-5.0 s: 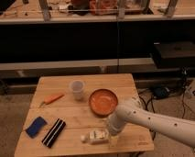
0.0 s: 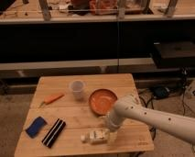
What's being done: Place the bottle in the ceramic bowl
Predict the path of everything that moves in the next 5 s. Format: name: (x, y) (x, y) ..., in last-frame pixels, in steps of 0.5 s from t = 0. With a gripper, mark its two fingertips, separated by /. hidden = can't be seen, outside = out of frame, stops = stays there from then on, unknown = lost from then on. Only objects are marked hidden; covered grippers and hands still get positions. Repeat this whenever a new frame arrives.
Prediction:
robot's right gripper: (106, 143)/(98, 121) (106, 142)/(97, 121) (106, 142)/(97, 121) (106, 142)/(97, 120) (106, 141)/(96, 120) (105, 141)/(96, 120) (105, 140)/(96, 120) (105, 140)/(96, 119) (105, 139)/(95, 119) stops

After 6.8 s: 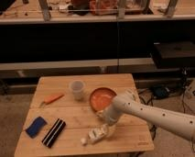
clear plastic bottle with white cap: (96, 135) (92, 134) (92, 133) (93, 132) (93, 130) (93, 126) (94, 121) (94, 115) (94, 111) (95, 107) (95, 103)
robot's right gripper: (105, 135)/(95, 116) (100, 130)/(95, 122) (98, 126)/(97, 125) (98, 124)/(97, 123) (98, 122)/(98, 120) (99, 120)/(97, 117) (100, 115)/(97, 111) (100, 109)/(99, 107) (100, 105)/(99, 103) (100, 101)/(99, 100) (100, 98)/(100, 97)

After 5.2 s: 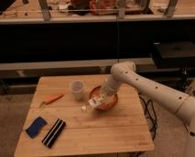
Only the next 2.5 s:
clear plastic bottle with white cap: (95, 102) (96, 100) (96, 99) (96, 99) stops
robot's right gripper: (100, 97)/(100, 96) (101, 96)/(100, 94) (102, 98)/(99, 91) stops

